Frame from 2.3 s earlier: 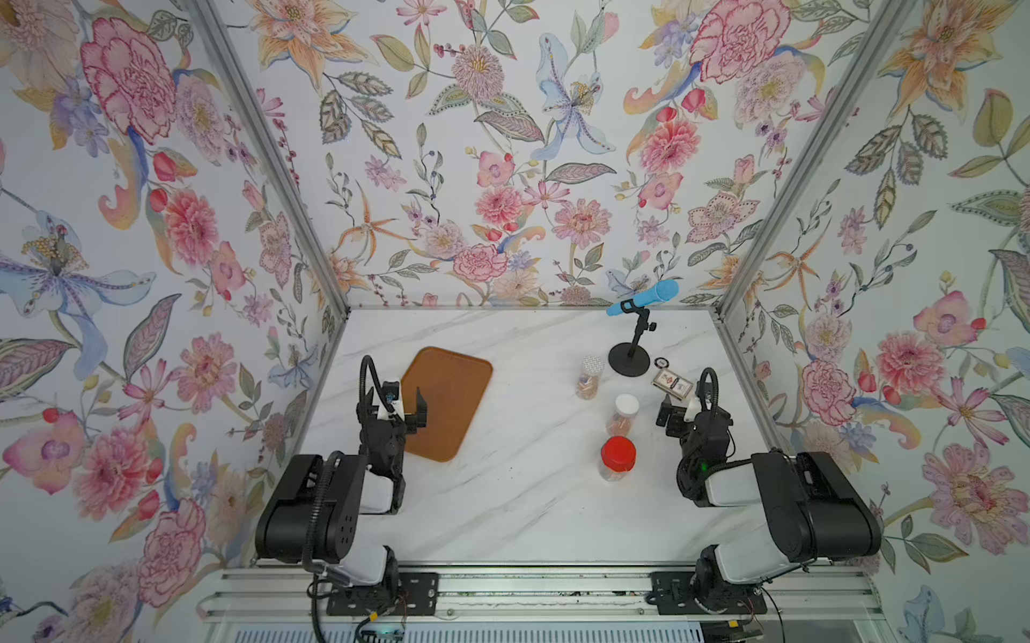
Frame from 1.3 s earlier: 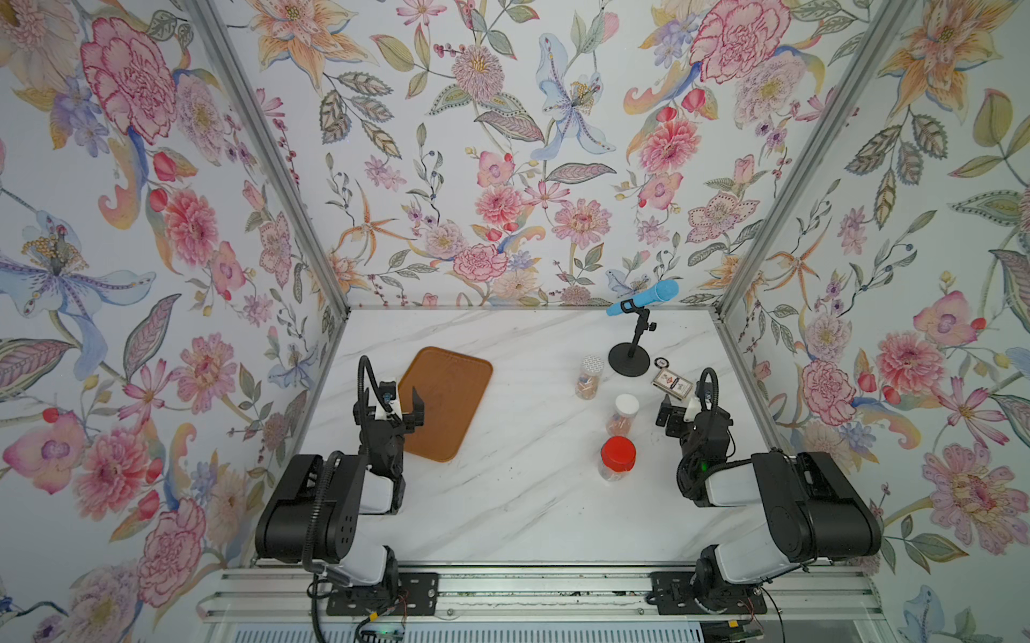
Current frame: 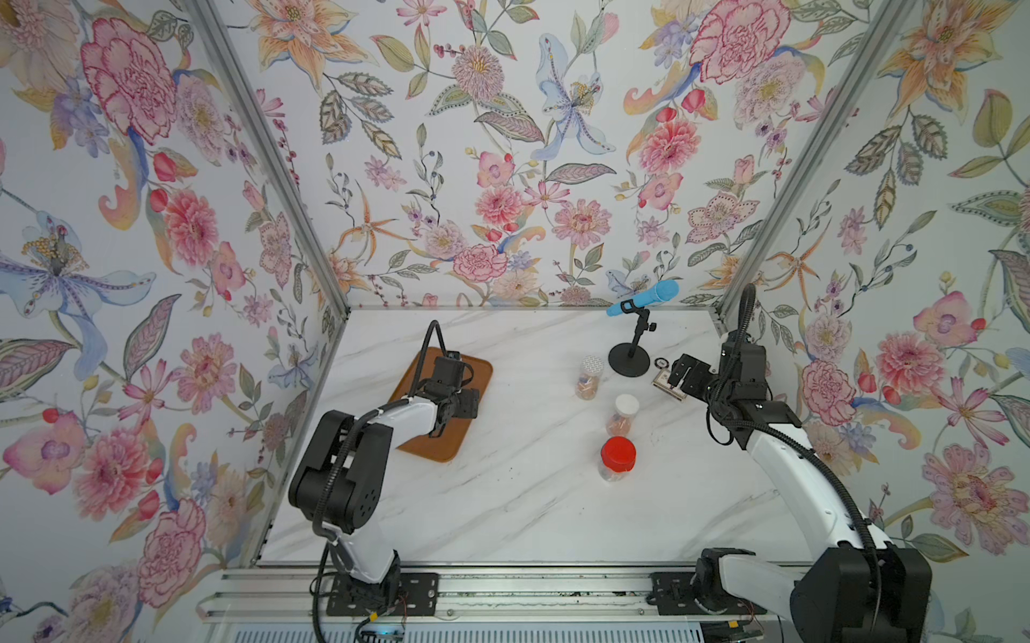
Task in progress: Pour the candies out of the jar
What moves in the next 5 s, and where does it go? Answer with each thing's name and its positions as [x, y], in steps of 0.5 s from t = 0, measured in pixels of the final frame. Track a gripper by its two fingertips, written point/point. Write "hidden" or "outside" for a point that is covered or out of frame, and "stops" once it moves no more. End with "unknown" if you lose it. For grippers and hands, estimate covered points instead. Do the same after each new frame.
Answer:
brown tray: [438, 402] [462, 407] [494, 414] [514, 418] stops
clear candy jar with white lid: [623, 415] [623, 415] [623, 415] [623, 415] [623, 415] [623, 415] [623, 415] [604, 399] [581, 379] [570, 371] [567, 370]
robot's left gripper: [441, 398]/[473, 400] [464, 405]/[487, 409] [506, 419]/[528, 425] [531, 419]/[558, 427] [495, 367]/[534, 370] [484, 366]/[524, 369] [473, 359]/[514, 361] [500, 348]/[536, 364] [535, 351]/[561, 382] [559, 354]/[580, 389] [564, 360]/[580, 387]
robot's right gripper: [677, 363]/[714, 380] [666, 371]/[704, 389] [665, 372]/[704, 388] [622, 380]/[655, 383] [608, 394]/[636, 395] [612, 400]/[637, 400] [613, 401]/[634, 401] [597, 376]/[617, 376] [587, 350]/[603, 349] [578, 358]/[591, 358] [580, 355]/[593, 356]

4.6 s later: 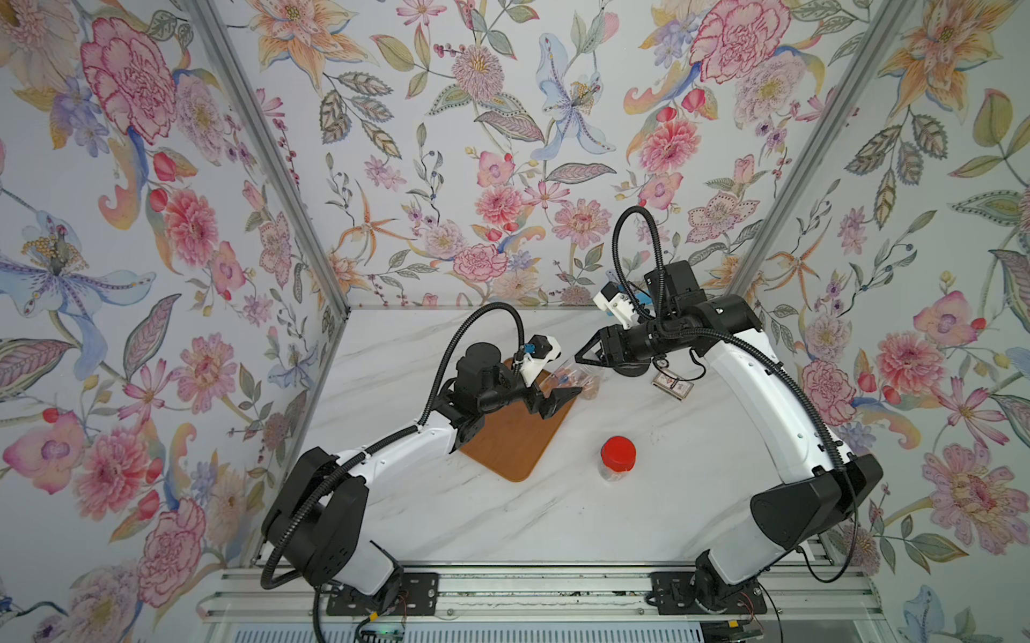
clear candy jar with white lid: [570, 371] [566, 370] [565, 368] [562, 365] [549, 361] [544, 359] [544, 358] [543, 357] [548, 351] stops
robot's left gripper: [560, 355]/[581, 389] [565, 361]/[580, 387] [568, 365]/[580, 386] [555, 362]/[571, 379] [544, 355]/[563, 369] [542, 358]/[561, 372] [541, 358]/[560, 371] [542, 355]/[561, 368] [548, 349]/[565, 363] stops
robot's right gripper: [578, 358]/[591, 358] [580, 356]/[593, 356] [577, 350]/[595, 352] [583, 335]/[607, 343] [558, 332]/[581, 340] [551, 327]/[569, 333] [548, 329]/[563, 334] [547, 325]/[563, 330] [550, 321]/[561, 321] [563, 319]/[572, 311] [562, 303]/[589, 302]

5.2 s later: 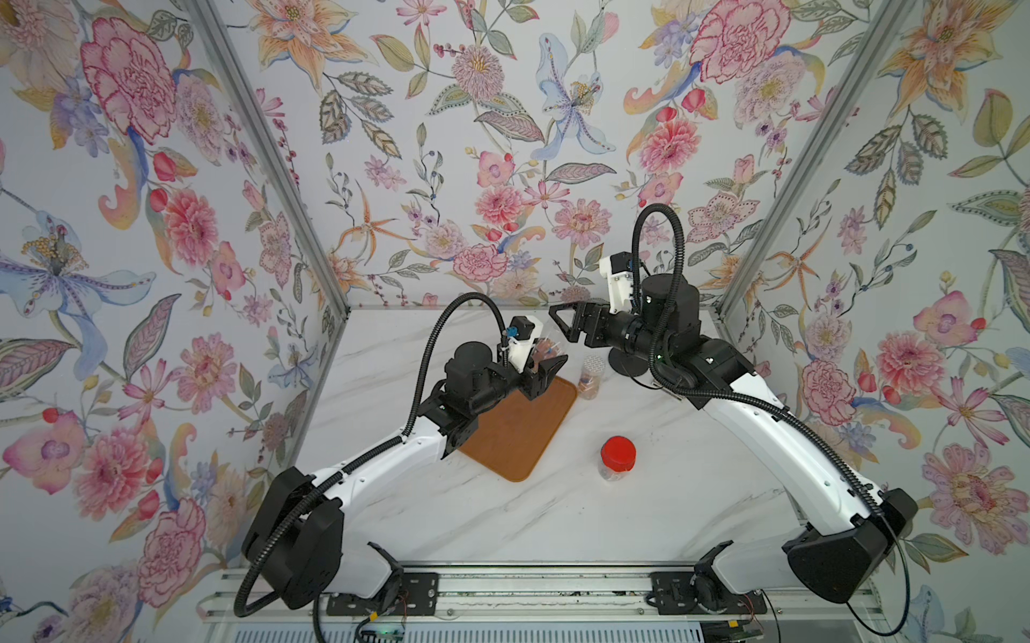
robot's right gripper: [554, 309]/[581, 309] [550, 318]/[572, 320] [550, 319]/[565, 318] [566, 326]/[572, 317] [564, 304]/[588, 299] [549, 311]/[571, 314] [545, 316]/[561, 318] [547, 318]/[556, 312] [548, 316]/[570, 308] [543, 314]/[569, 314] [539, 319]/[562, 321]

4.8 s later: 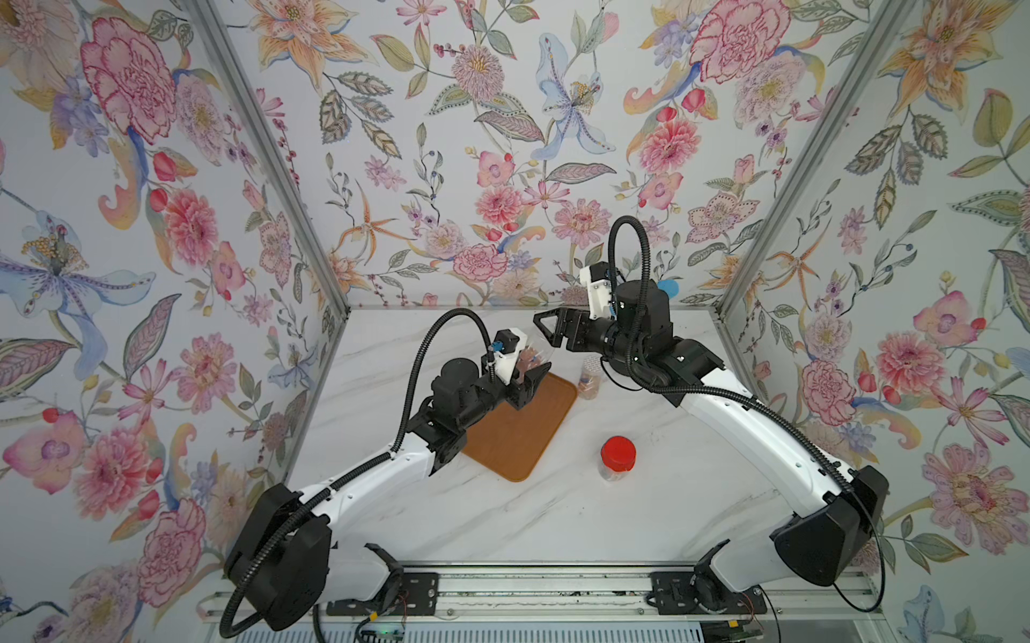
clear candy jar with white lid: [530, 357] [530, 357] [528, 356] [534, 354] [533, 356] [529, 359] [527, 360] [525, 360] [533, 356] [549, 349] [553, 355]
robot's left gripper: [530, 349]/[550, 365] [529, 350]/[549, 366] [530, 350]/[550, 366] [543, 348]/[558, 367] [537, 351]/[555, 369] [529, 352]/[549, 368] [528, 353]/[548, 369] [525, 354]/[545, 370] [530, 348]/[549, 365] [559, 341]/[573, 362] [561, 347]/[574, 369]
robot's right gripper: [538, 317]/[564, 319] [530, 323]/[551, 325] [531, 323]/[547, 323] [540, 330]/[547, 320] [540, 318]/[563, 310] [529, 321]/[552, 319] [530, 320]/[553, 320] [529, 325]/[547, 325] [534, 322]/[547, 320] [560, 321]/[567, 312] [554, 328]/[565, 313]

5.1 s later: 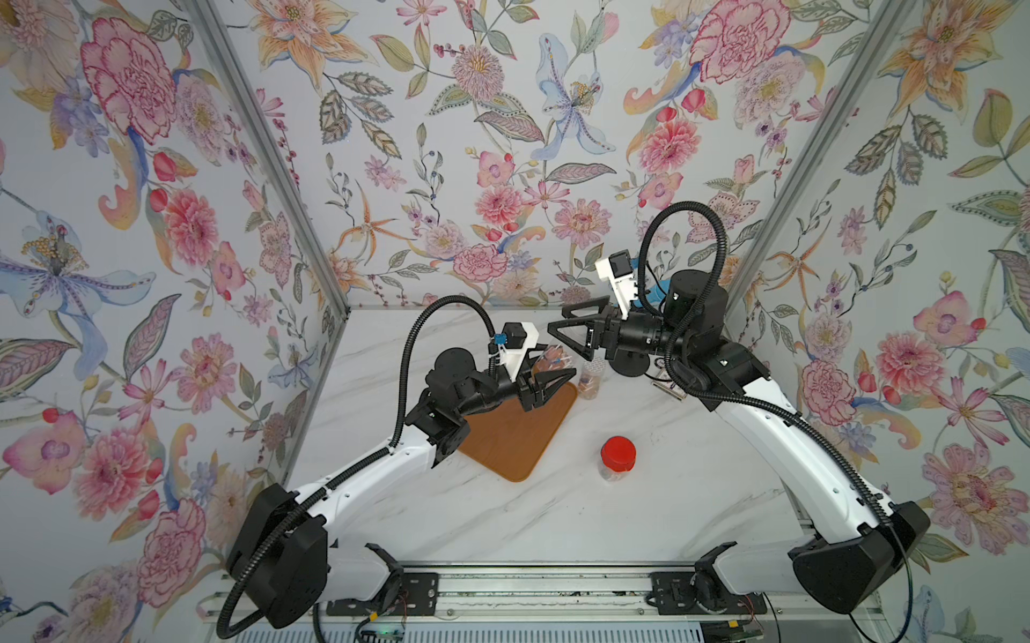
clear candy jar with white lid: [554, 357] [546, 357] [536, 361] [534, 362] [533, 362] [533, 362] [542, 357] [546, 351] stops
robot's left gripper: [562, 349]/[575, 371] [549, 349]/[566, 368] [538, 353]/[557, 371] [535, 352]/[554, 370] [535, 352]/[554, 370] [535, 353]/[554, 371] [547, 348]/[563, 369] [556, 343]/[569, 365] stops
robot's right gripper: [552, 329]/[565, 311] [565, 305]/[594, 298] [542, 319]/[570, 323] [544, 318]/[568, 323] [538, 324]/[559, 328] [539, 325]/[555, 327] [550, 327]/[560, 320] [558, 325]/[564, 315] [551, 328]/[561, 314] [554, 324]/[564, 313] [559, 322]/[566, 315]

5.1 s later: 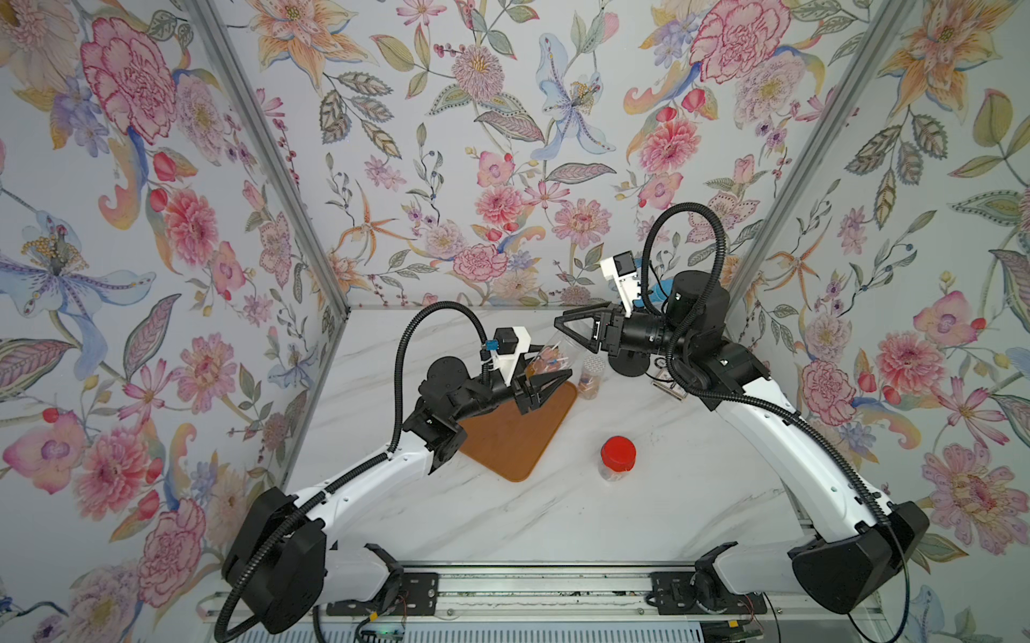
robot's right gripper: [560, 323]/[566, 316] [549, 327]/[561, 317] [548, 331]/[561, 321] [556, 329]/[566, 322] [568, 325]/[577, 321] stops

